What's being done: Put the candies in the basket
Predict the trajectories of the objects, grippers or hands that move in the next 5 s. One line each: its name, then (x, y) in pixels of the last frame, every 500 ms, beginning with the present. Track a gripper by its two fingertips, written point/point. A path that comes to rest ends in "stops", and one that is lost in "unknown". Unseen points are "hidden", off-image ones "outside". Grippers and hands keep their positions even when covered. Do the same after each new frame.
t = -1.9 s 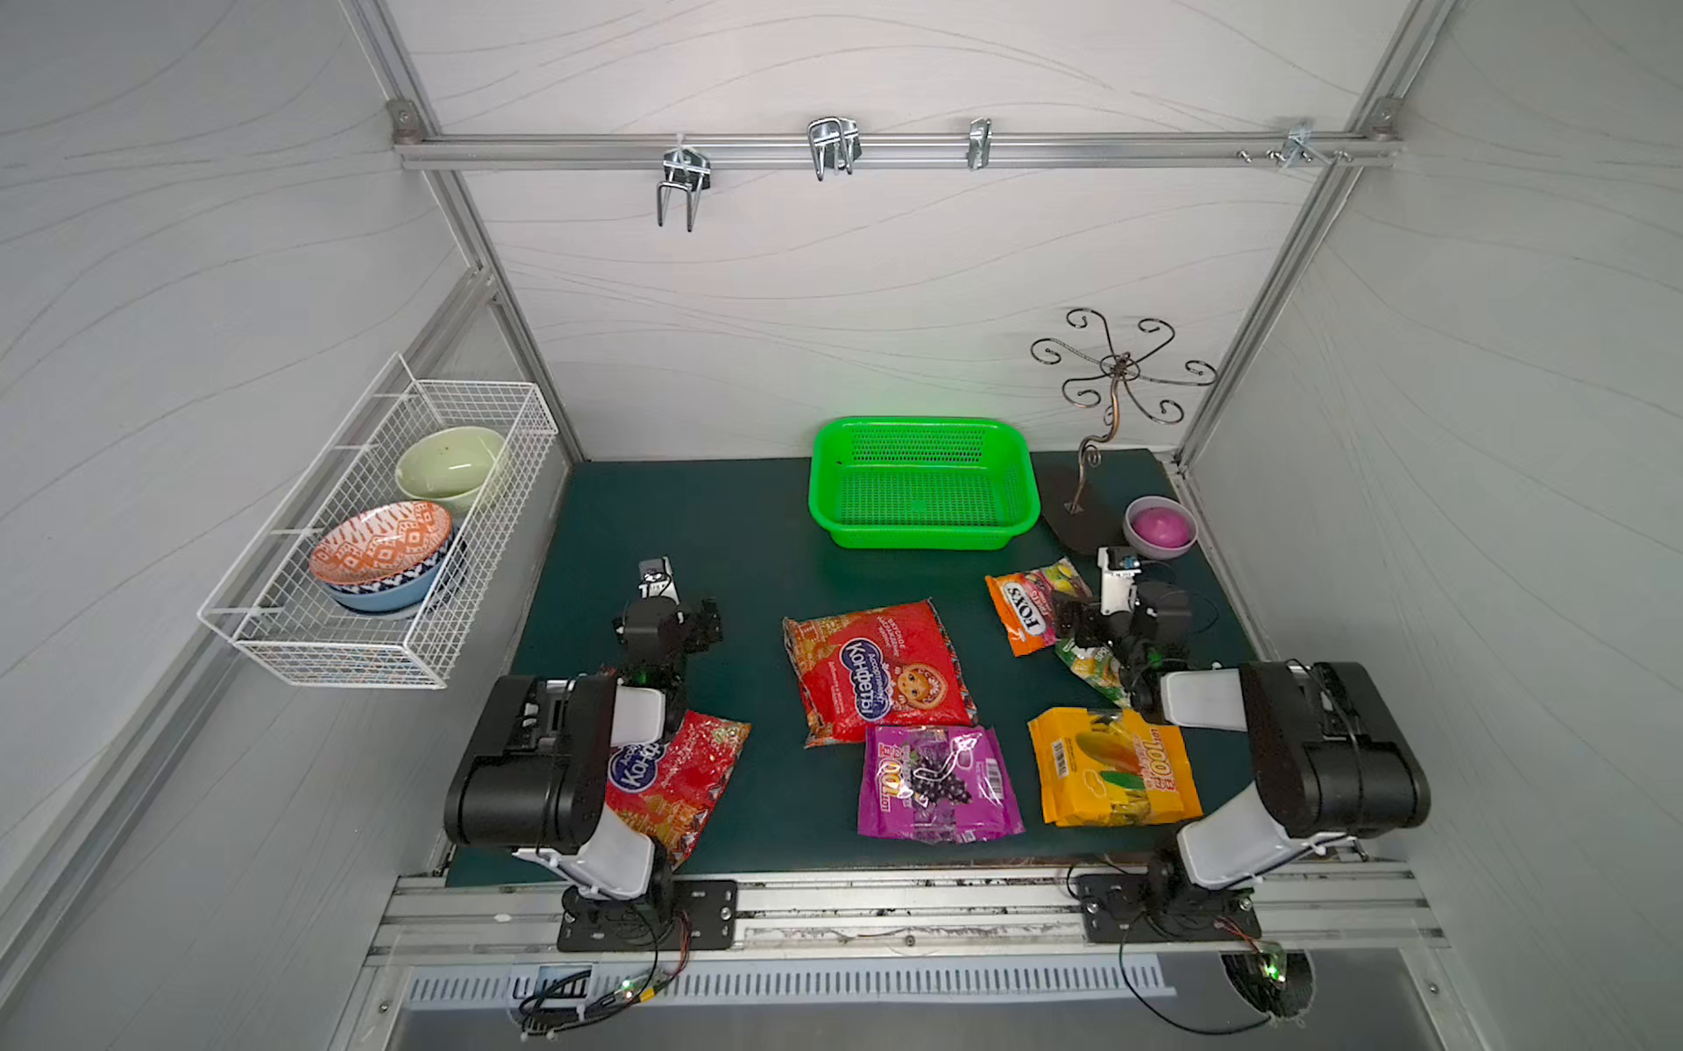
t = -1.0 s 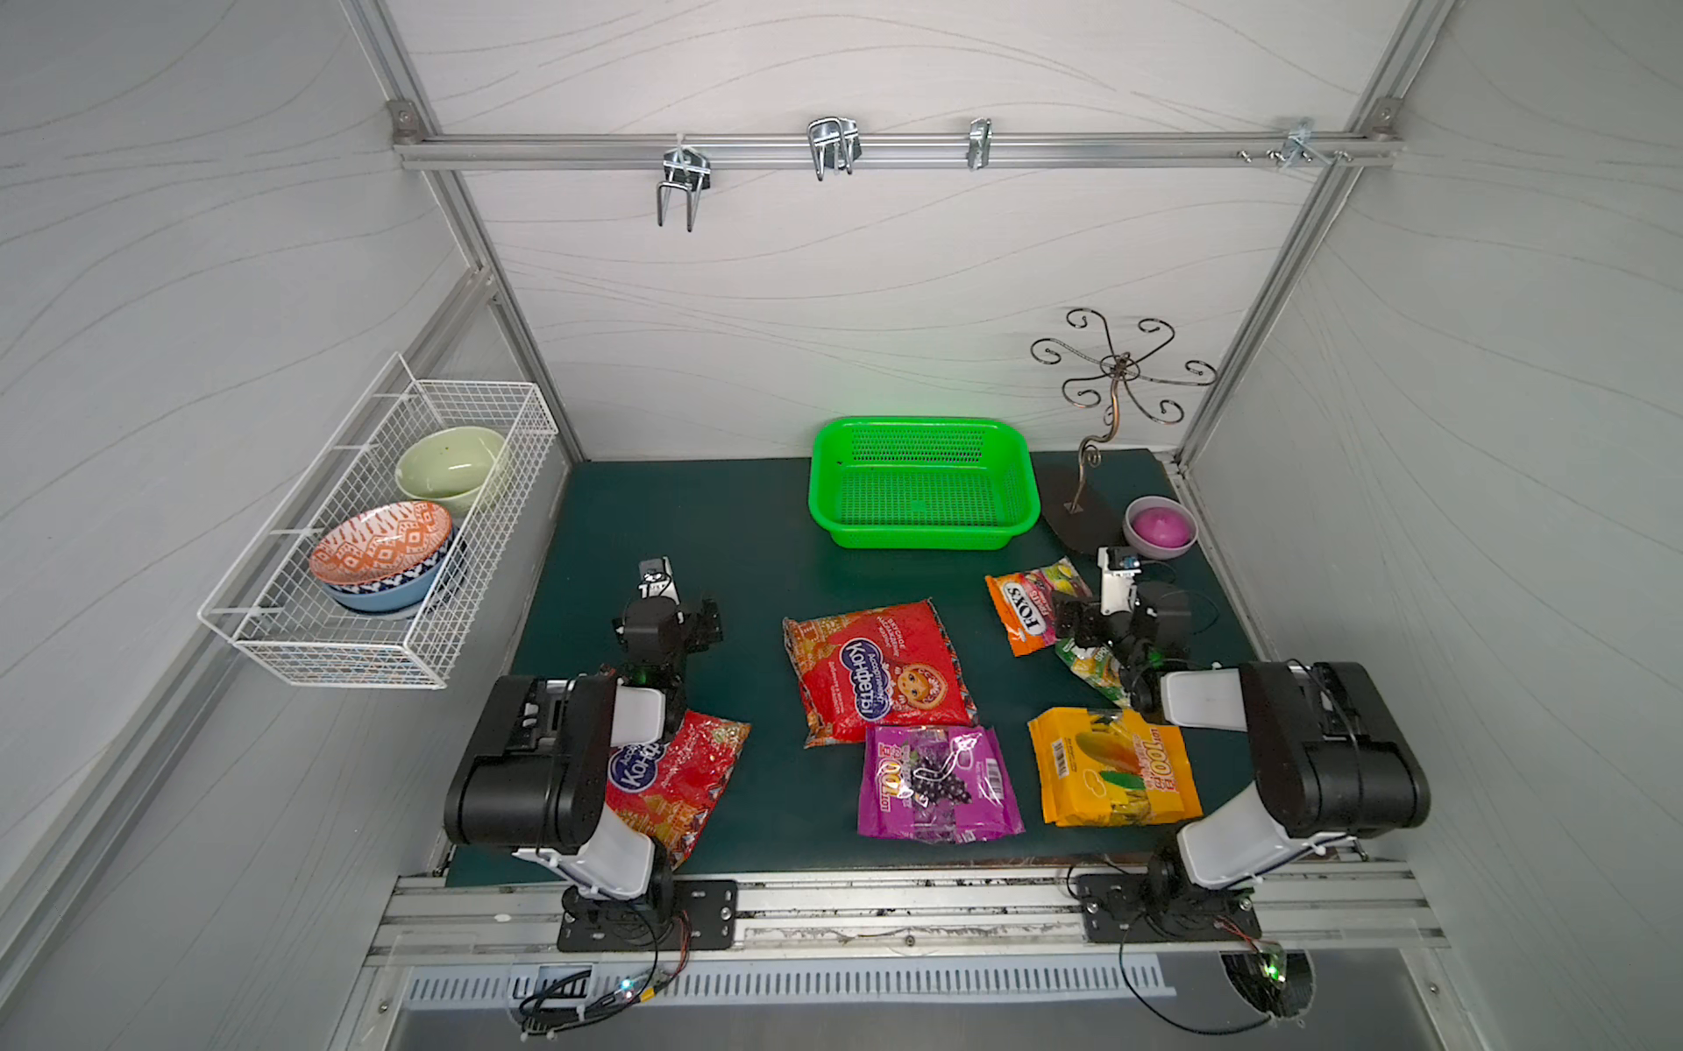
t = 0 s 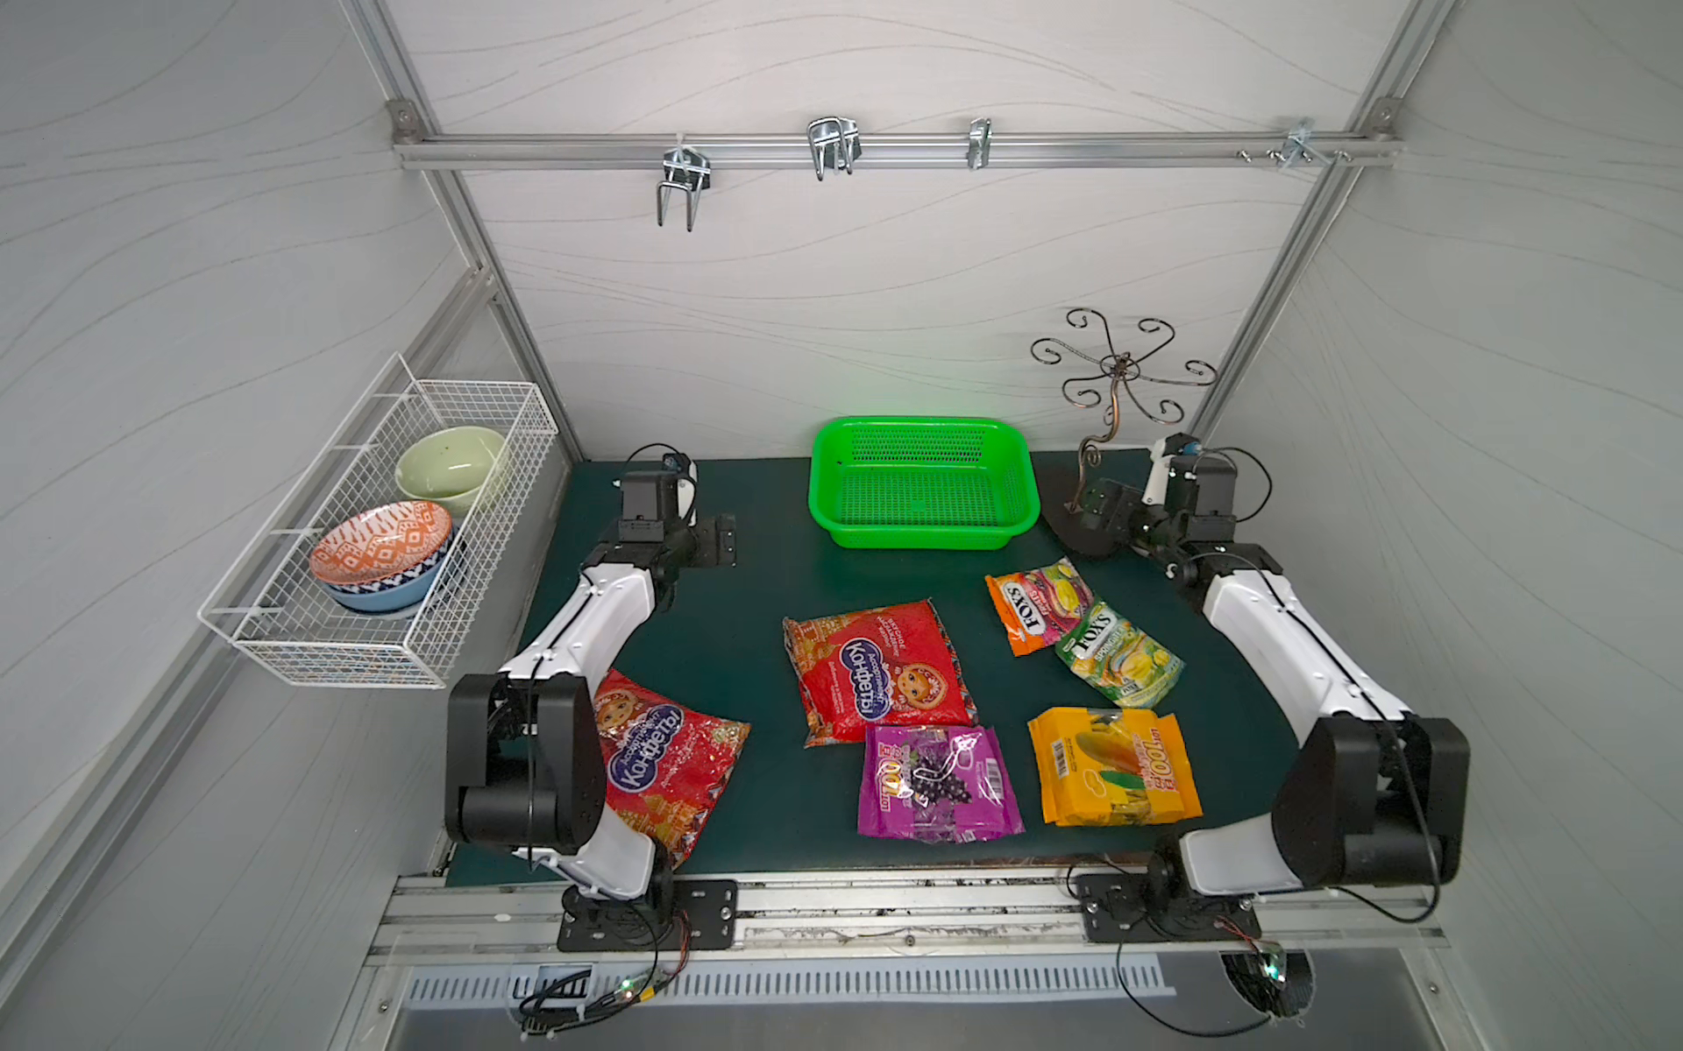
green plastic basket: (923, 483) (922, 483) (908, 490) (871, 517) (852, 531) stops
left gripper: (731, 560)/(731, 523) (753, 604)/(755, 567) (754, 610)/(757, 573) (753, 610)/(755, 575) (755, 623)/(760, 589) (763, 652)/(772, 617) (778, 671)/(789, 638) (788, 665)/(796, 638) (785, 659)/(791, 637) stops
right gripper: (1084, 528)/(1089, 489) (1008, 533)/(1016, 504) (997, 522)/(1005, 499) (969, 540)/(975, 520) (959, 574)/(962, 552) (969, 626)/(967, 597) (967, 669)/(963, 636) (959, 672)/(956, 642) (961, 670)/(959, 641) (959, 665)/(958, 647) (954, 659)/(954, 649)

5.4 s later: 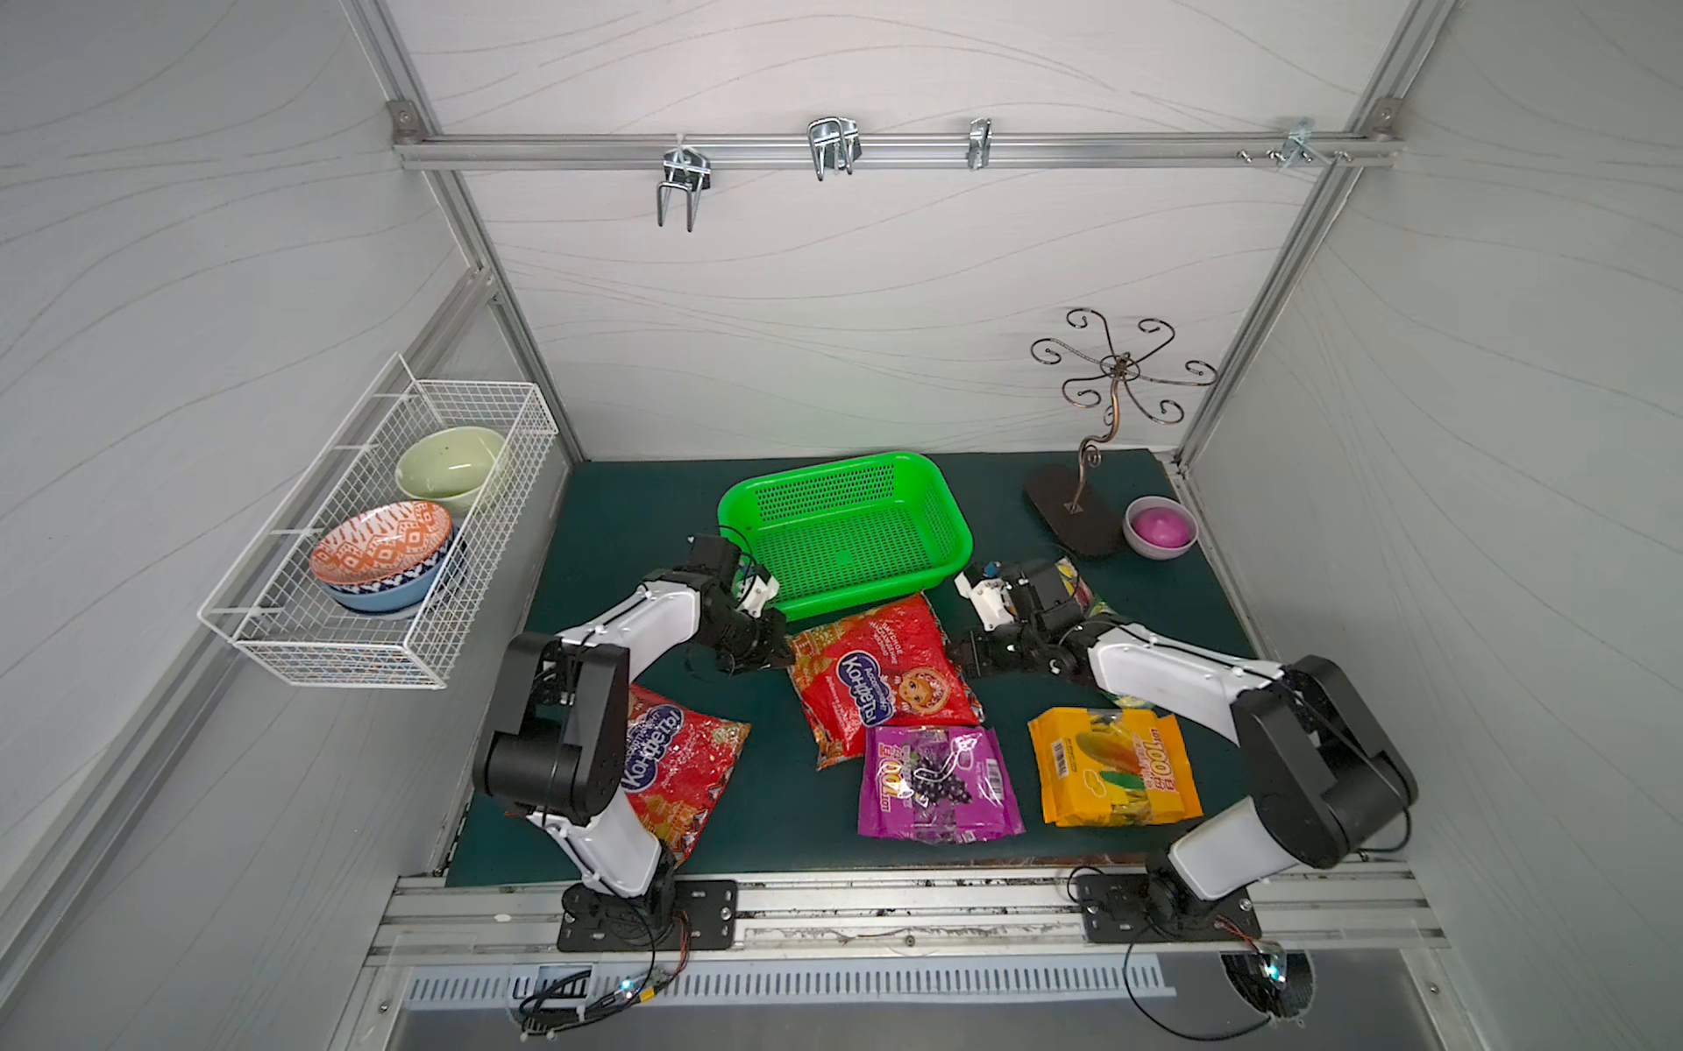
large red candy bag: (878, 675) (872, 646) (865, 616) (850, 563) (833, 533) (824, 527) (821, 540) stops
left gripper: (792, 652)/(794, 644) (779, 618)/(782, 610) (767, 584)/(770, 576) (752, 531)/(753, 523) (746, 500)/(746, 492) (751, 495)/(751, 487) (758, 509)/(758, 501) (760, 504)/(759, 485) (760, 494)/(757, 460) (784, 478)/(778, 436) (744, 565)/(755, 533)
right gripper: (949, 654)/(949, 646) (949, 627)/(949, 619) (949, 600)/(949, 592) (934, 551)/(934, 543) (906, 520)/(906, 512) (886, 509)/(886, 502) (879, 528)/(879, 520) (878, 542)/(878, 525) (878, 552)/(878, 525) (889, 520)/(884, 489) (931, 560)/(915, 525)

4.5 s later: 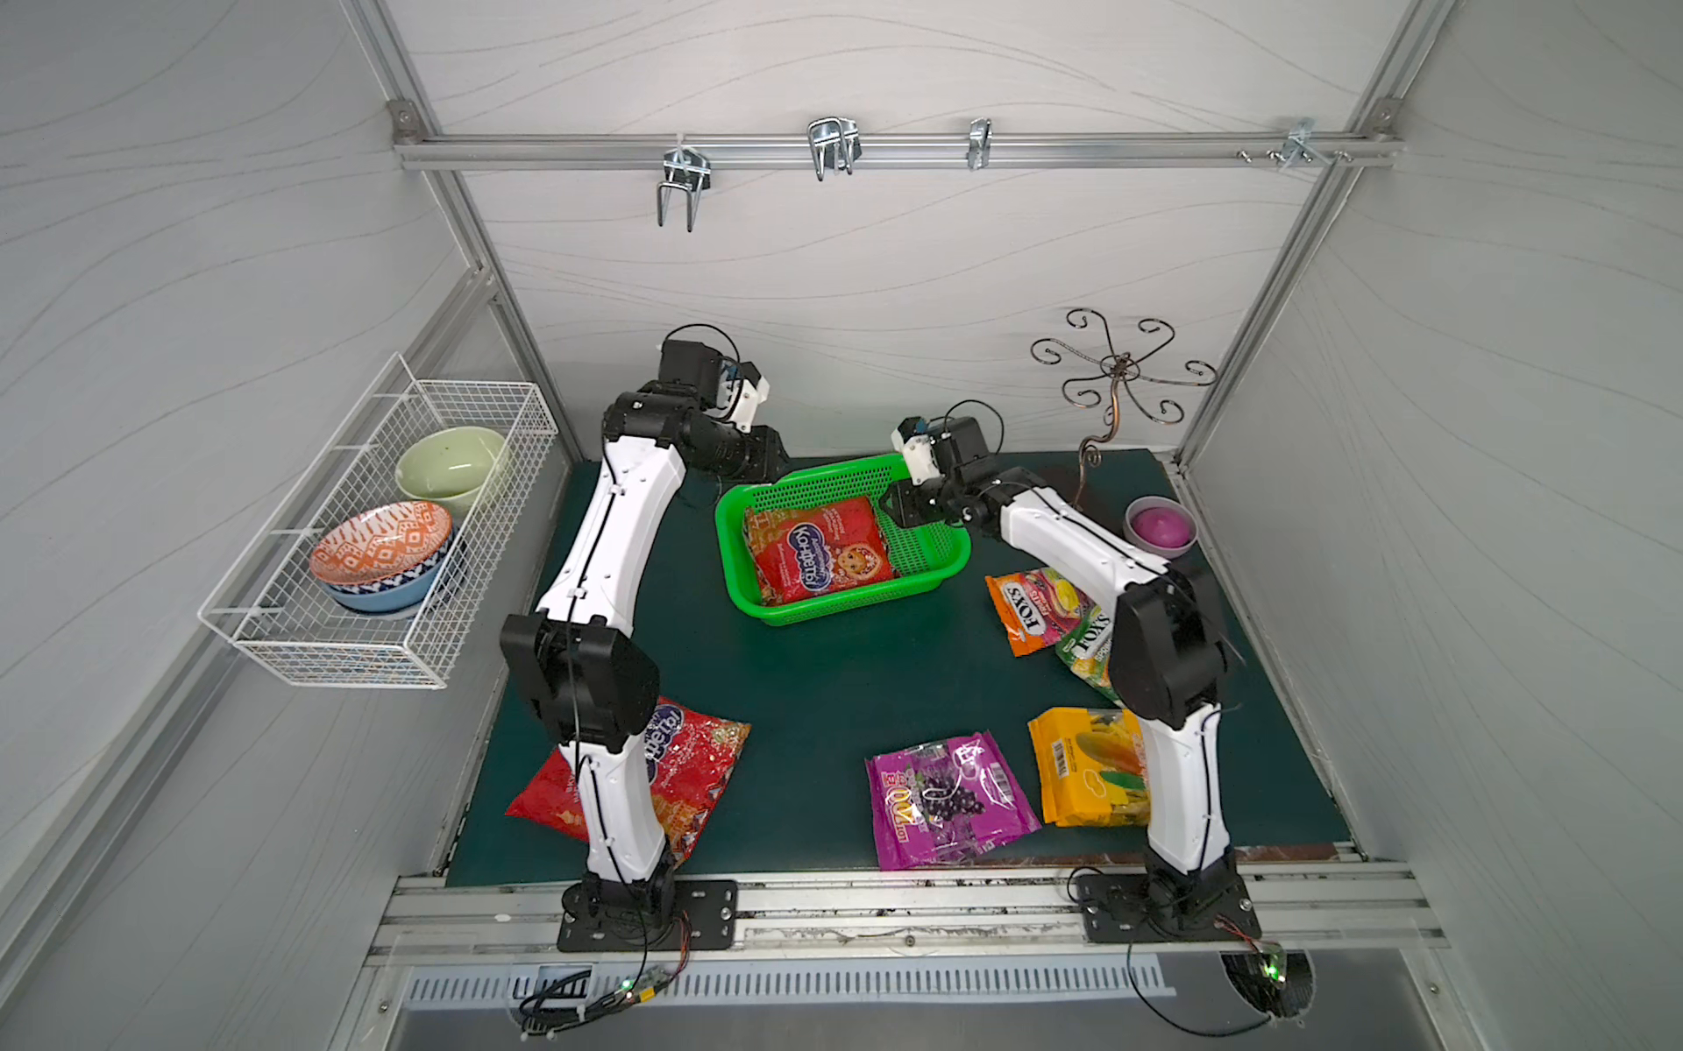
large red candy bag: (634, 765) (634, 765) (634, 765) (634, 765) (634, 765) (634, 763) (657, 749) (740, 710) (813, 681) stops
left gripper: (784, 478)/(778, 436) (744, 565)/(755, 533) (711, 590)/(717, 557) (684, 610)/(686, 575) (684, 612)/(686, 578) (684, 612)/(686, 578) (685, 612)/(687, 578) (688, 615)/(692, 581) (697, 629)/(703, 595) (710, 650)/(717, 618) (721, 667)/(729, 635)
right gripper: (889, 520)/(884, 489) (931, 560)/(915, 525) (821, 688)/(813, 647) (720, 783)/(723, 736) (710, 775)/(715, 738) (710, 765)/(715, 743) (734, 730)/(739, 718) (818, 662)/(821, 650) (894, 632)/(893, 615) (906, 647)/(902, 621) (911, 658)/(907, 629)

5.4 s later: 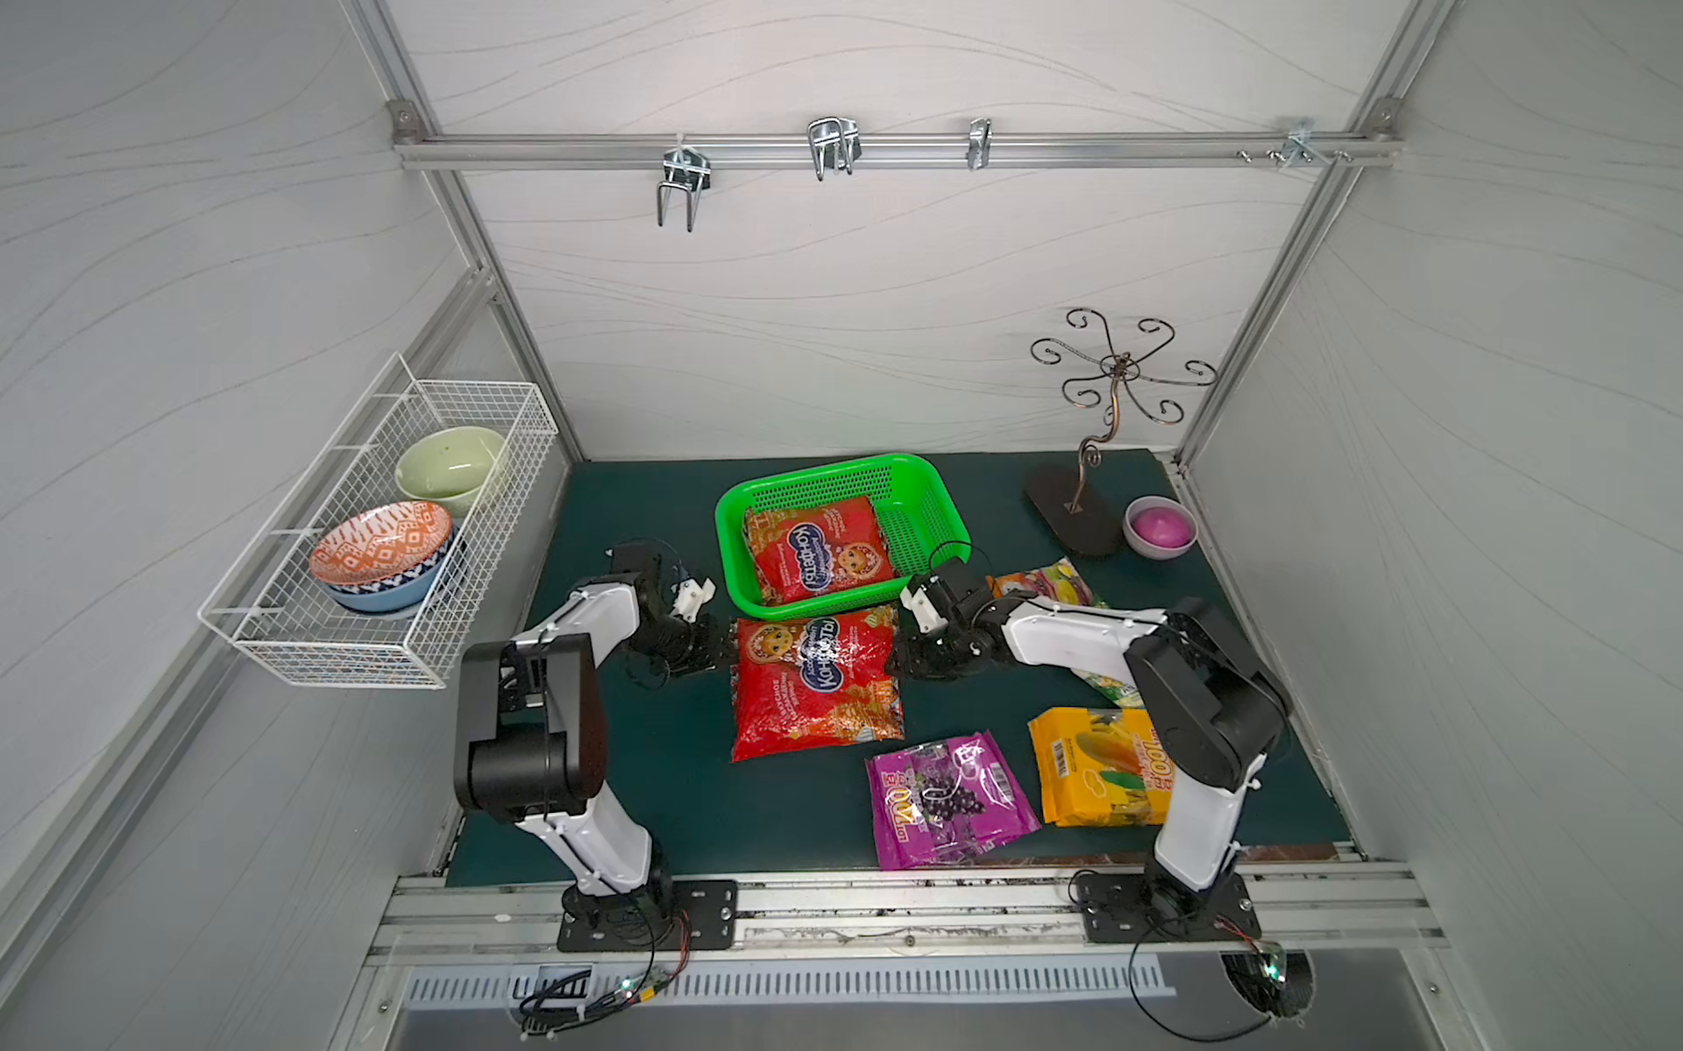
large red candy bag: (815, 683) (826, 681) (845, 681) (848, 681) (843, 684) (826, 691) (802, 691) (810, 650) (832, 580) (838, 542) (829, 531)
left gripper: (723, 665)/(731, 633) (728, 662)/(736, 633) (746, 663)/(752, 634) (764, 656)/(765, 636) (766, 652)/(766, 644) (747, 652)/(747, 644) (718, 654)/(718, 646) (720, 619)/(720, 611) (741, 561)/(741, 553) (756, 526)/(756, 518) (760, 501)/(760, 493)
right gripper: (894, 654)/(894, 644) (905, 654)/(905, 644) (921, 652)/(921, 644) (923, 652)/(923, 644) (915, 654)/(915, 646) (897, 660)/(897, 652) (876, 662)/(876, 654) (883, 622)/(883, 614) (903, 549)/(903, 541) (906, 513)/(906, 505) (890, 503)/(890, 495)

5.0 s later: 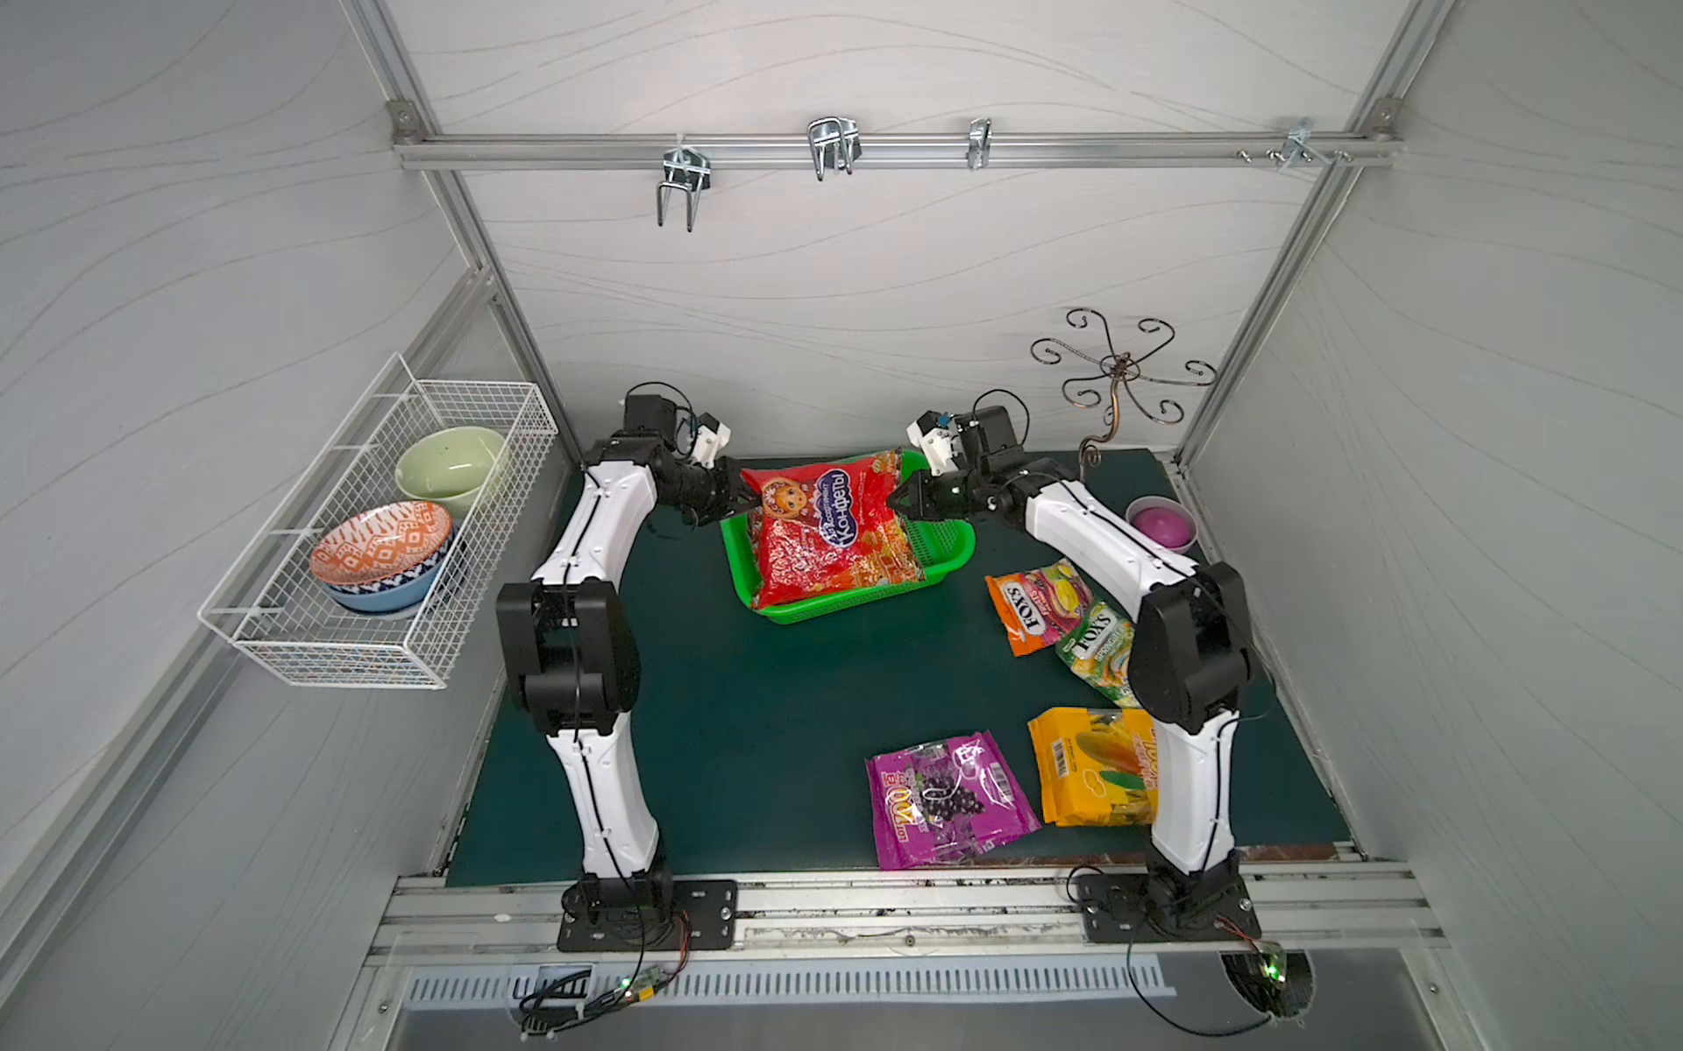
green plastic basket: (847, 533) (847, 533) (847, 533) (847, 533) (847, 533) (847, 533) (847, 533) (847, 541) (845, 559) stops
left gripper: (760, 499)/(760, 491) (756, 523)/(756, 516) (749, 520)/(749, 506) (733, 518)/(732, 488) (713, 491)/(707, 457) (766, 526)/(768, 491) (773, 564)/(780, 531) (749, 565)/(753, 531) (753, 563)/(756, 529) (761, 557)/(767, 516) (760, 553)/(770, 505)
right gripper: (889, 502)/(889, 494) (878, 509)/(878, 501) (875, 507)/(875, 499) (878, 510)/(878, 495) (894, 520)/(894, 489) (960, 545)/(959, 511) (976, 554)/(978, 526) (948, 558)/(951, 537) (952, 600)/(954, 571) (989, 616)/(990, 581) (1004, 614)/(1004, 580)

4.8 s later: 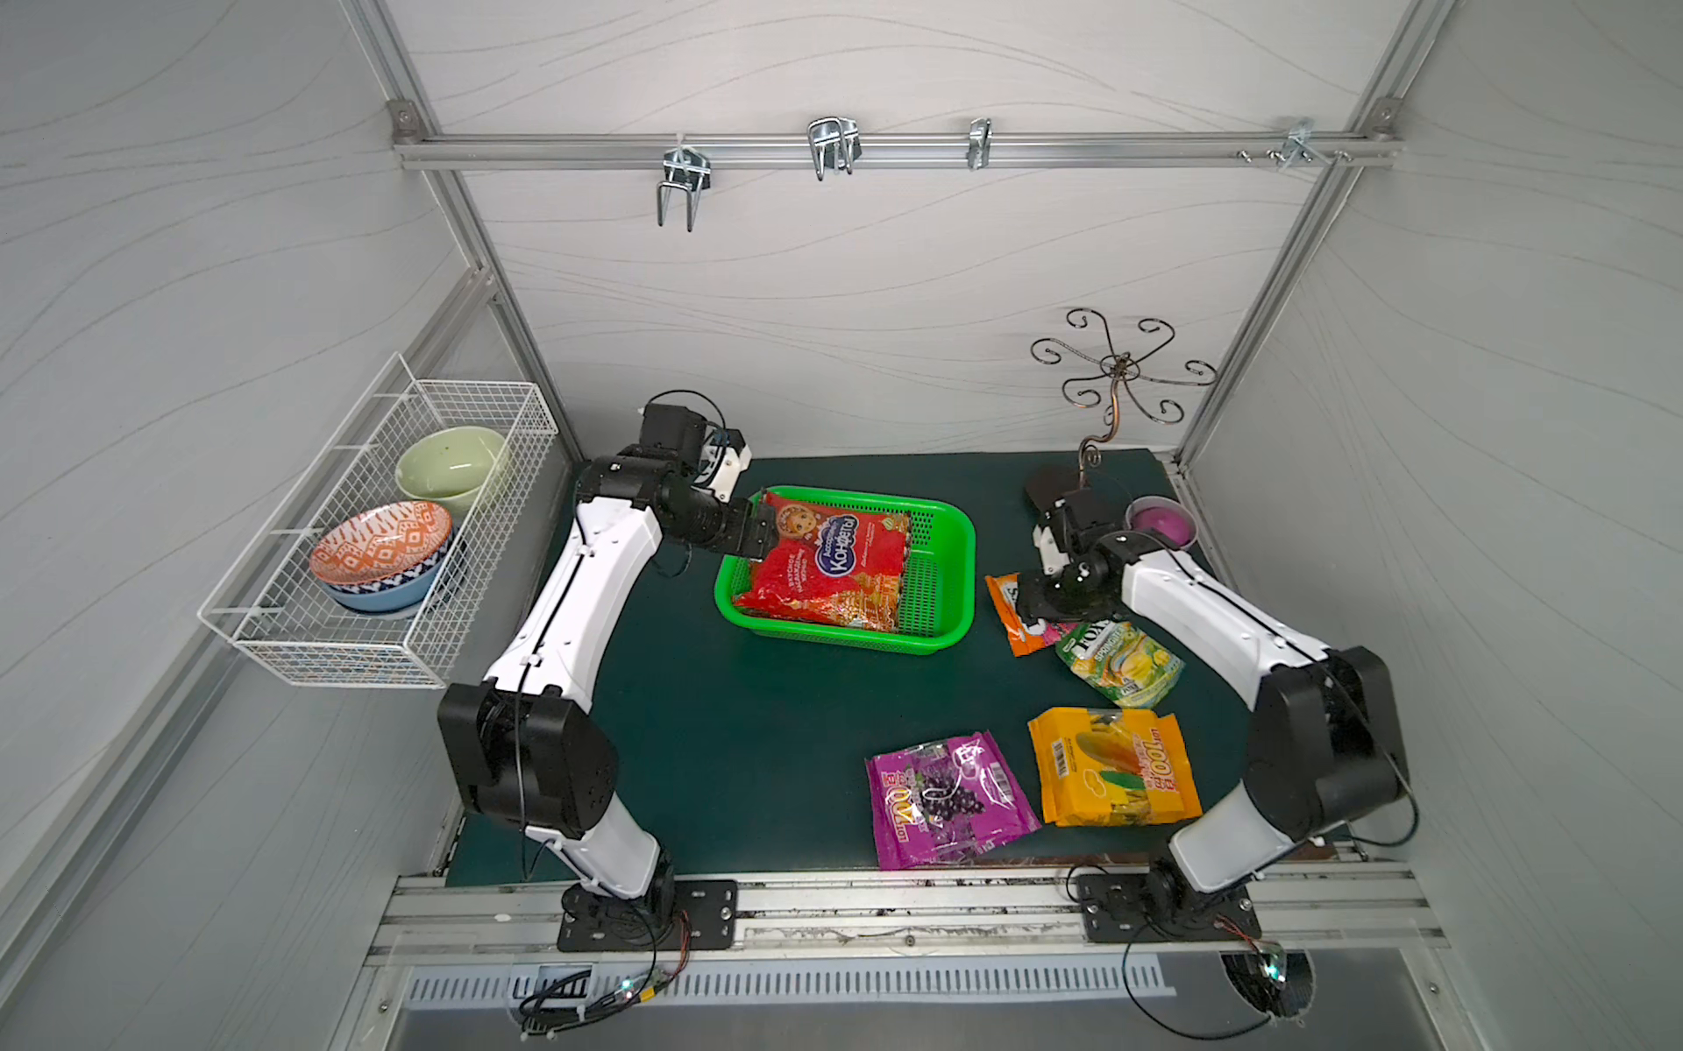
small orange candy packet: (1039, 607) (1039, 607) (1036, 607) (1038, 607) (1052, 580) (1000, 562) (925, 511) (917, 525) (909, 549) (918, 543) (939, 531)
left gripper: (768, 554)/(776, 507) (752, 552)/(763, 502) (749, 560)/(757, 512) (752, 562)/(760, 517) (757, 565)/(765, 522) (757, 568)/(765, 526) (755, 577)/(767, 537) (755, 580)/(768, 539) stops
right gripper: (1020, 617)/(1020, 583) (986, 610)/(986, 575) (968, 604)/(963, 568) (977, 602)/(973, 583) (1032, 543)/(1032, 532) (1016, 502)/(1016, 492) (946, 465)/(946, 454) (911, 496)/(911, 486) (894, 538)/(891, 528) (922, 512)/(919, 501) (939, 489)/(936, 478)

